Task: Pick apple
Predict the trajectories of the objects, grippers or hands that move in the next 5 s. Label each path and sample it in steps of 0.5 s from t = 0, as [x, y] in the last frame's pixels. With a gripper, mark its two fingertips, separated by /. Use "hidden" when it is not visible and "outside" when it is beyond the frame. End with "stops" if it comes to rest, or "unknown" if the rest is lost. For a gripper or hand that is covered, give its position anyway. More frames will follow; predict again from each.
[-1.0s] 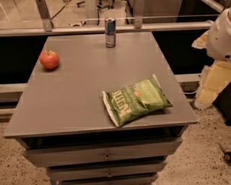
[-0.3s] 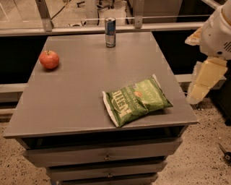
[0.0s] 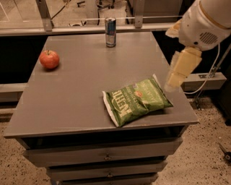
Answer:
red apple: [49, 60] [49, 60] [49, 60] [49, 60] [49, 60] [49, 60] [49, 60] [49, 60] [49, 60] [49, 59] [54, 56]
robot gripper: [169, 89]/[166, 34] [143, 76]/[145, 25] [128, 71]/[132, 23] [106, 74]/[116, 28] [87, 72]/[101, 32] [69, 69]/[87, 36] [51, 66]/[73, 39] [47, 67]/[70, 40] [43, 68]/[66, 41] [42, 67]/[54, 48] [47, 64]/[55, 47]

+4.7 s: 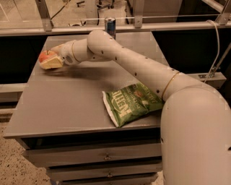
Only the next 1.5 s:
red apple: [48, 59] [56, 55] [65, 51] [70, 48]
robot gripper: [41, 66]/[50, 50] [50, 62]/[58, 46] [58, 59]/[65, 41] [64, 56]/[70, 38]

